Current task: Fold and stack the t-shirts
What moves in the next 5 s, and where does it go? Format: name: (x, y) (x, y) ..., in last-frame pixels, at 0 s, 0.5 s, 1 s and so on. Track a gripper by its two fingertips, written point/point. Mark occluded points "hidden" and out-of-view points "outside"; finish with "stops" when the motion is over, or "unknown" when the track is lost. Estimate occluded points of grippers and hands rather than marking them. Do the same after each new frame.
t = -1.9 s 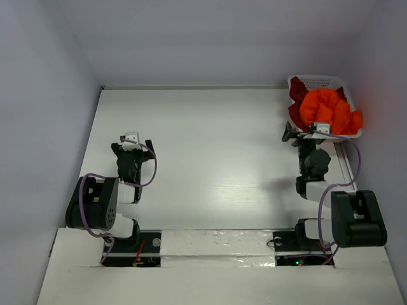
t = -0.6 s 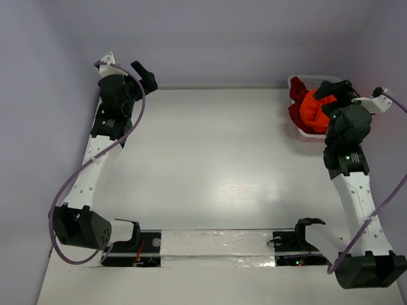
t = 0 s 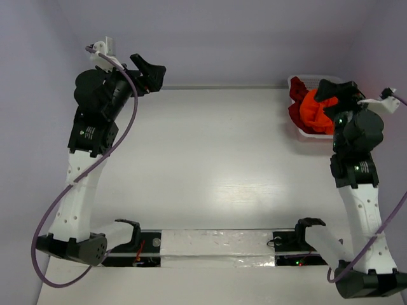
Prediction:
orange t-shirt: (329, 111) (329, 111) (329, 111) (329, 111) (329, 111) (323, 111) (277, 114) (205, 126) (218, 141) (222, 154) (193, 170)
robot's left gripper: (140, 71)/(165, 66) (145, 68)/(169, 65) (141, 82)/(164, 72) (137, 81)/(160, 70) (137, 82)/(161, 71) (143, 85)/(167, 75) (157, 104)/(181, 96) (156, 124)/(179, 116) (157, 123)/(180, 114) (152, 118)/(175, 107) (145, 118)/(168, 106)
robot's right gripper: (326, 79)/(343, 94) (325, 57)/(344, 76) (325, 84)/(337, 96) (320, 114)/(329, 123) (324, 119)/(324, 119) (295, 103)/(295, 103) (252, 58)/(252, 58) (234, 58)/(234, 58) (221, 77)/(221, 77) (198, 102)/(198, 102) (182, 134)/(182, 134)

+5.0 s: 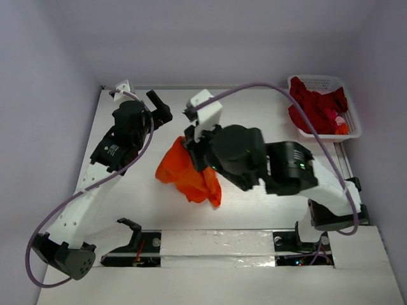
orange t-shirt: (193, 170) (202, 197) (207, 167) (208, 165) (215, 157) (221, 152) (224, 148) stops
robot's left gripper: (145, 118)/(168, 106) (139, 114)/(163, 101) (139, 115)/(162, 102) (137, 116)/(161, 103) (138, 117)/(162, 105) (139, 121)/(162, 109) (140, 121)/(163, 109) (138, 121)/(162, 109) stops
robot's right gripper: (182, 134)/(182, 134) (199, 120)/(199, 120) (215, 102)/(215, 102) (226, 94)/(226, 94) (239, 85)/(239, 85) (241, 88)/(262, 91) (191, 146)/(206, 140) (198, 185)/(211, 177) (192, 200)/(203, 193) (191, 192)/(202, 186) (190, 188)/(200, 183)

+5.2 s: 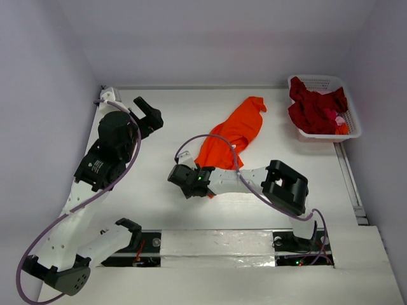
orange t-shirt: (225, 147) (225, 147) (225, 147) (225, 147) (226, 146) (228, 144) (229, 144) (224, 139) (208, 144) (217, 144) (224, 146)
robot's left gripper: (136, 123)/(159, 110) (136, 123)/(159, 111) (136, 123)/(159, 111) (135, 123)/(159, 111) (134, 124)/(158, 111) (133, 124)/(157, 111) (133, 124)/(157, 111) (136, 129)/(159, 117) (142, 141)/(164, 130) (148, 149)/(168, 138) (163, 165)/(182, 157)
robot's right gripper: (190, 188)/(200, 183) (189, 187)/(199, 182) (189, 188)/(199, 183) (188, 191)/(198, 187) (190, 185)/(200, 181) (196, 178)/(197, 178) (197, 177)/(197, 177) (195, 144)/(195, 144) (211, 98)/(211, 98) (235, 73)/(235, 73) (251, 62)/(251, 62)

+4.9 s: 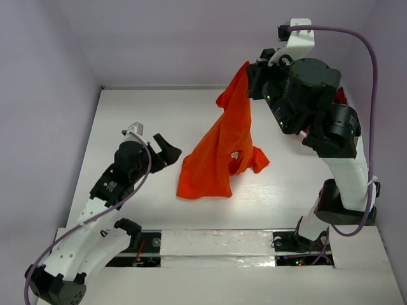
robot's left gripper: (161, 158)/(180, 150) (177, 188)/(193, 183) (201, 196)/(221, 195) (202, 183)/(223, 181) (212, 184)/(234, 183) (223, 187)/(244, 187) (218, 192)/(240, 193) (221, 194)/(241, 195) (226, 194)/(243, 195) (230, 195)/(239, 195) (232, 196)/(236, 196)
robot's right gripper: (251, 62)/(251, 62) (243, 68)/(243, 68) (241, 69)/(241, 69) (243, 72)/(243, 72) (245, 73)/(245, 73) (247, 73)/(247, 73) (248, 73)/(248, 73) (249, 74)/(249, 74) stops

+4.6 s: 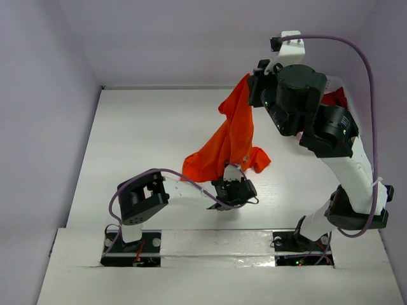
orange t-shirt: (228, 144) (228, 144) (228, 143) (232, 141) (242, 143) (242, 142) (233, 145) (225, 149) (219, 155) (234, 176) (234, 200)
robot's left gripper: (230, 195)/(239, 196) (233, 196)/(235, 196) (228, 193)/(230, 194) (205, 172)/(207, 172) (170, 158)/(171, 157) (150, 141)/(151, 141) (125, 126)/(126, 125) (110, 114)/(111, 112) (107, 114)/(108, 113) (126, 123)/(127, 123) (127, 140)/(127, 142)
robot's right gripper: (251, 74)/(251, 74) (251, 74)/(251, 74) (250, 78)/(250, 78) (256, 78)/(256, 78) (301, 79)/(301, 79) (324, 81)/(324, 81) (327, 80)/(327, 80) (308, 87)/(308, 87) (336, 110)/(336, 110) (335, 138)/(335, 138) (352, 178)/(352, 178)

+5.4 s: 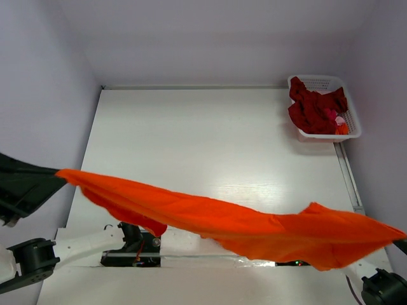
orange t-shirt: (245, 224) (220, 246) (203, 255) (219, 209) (217, 180) (198, 181) (216, 188) (215, 184) (214, 180) (210, 179) (206, 177)
robot's left gripper: (71, 170)/(70, 173) outside (54, 176)/(52, 178) (138, 125)/(139, 125) (130, 121)/(131, 121) (101, 136)/(102, 136) (111, 130)/(112, 129) (161, 127)/(163, 127) (149, 114)/(151, 114) (157, 97)/(158, 97) (145, 103)/(146, 102)
robot's right gripper: (401, 226)/(401, 226) outside (382, 207)/(382, 207) (315, 138)/(315, 138) (282, 105)/(282, 105) (324, 138)/(324, 138) (295, 120)/(295, 120) (259, 111)/(259, 111) (251, 116)/(251, 116) (235, 116)/(235, 116) (216, 141)/(216, 141)

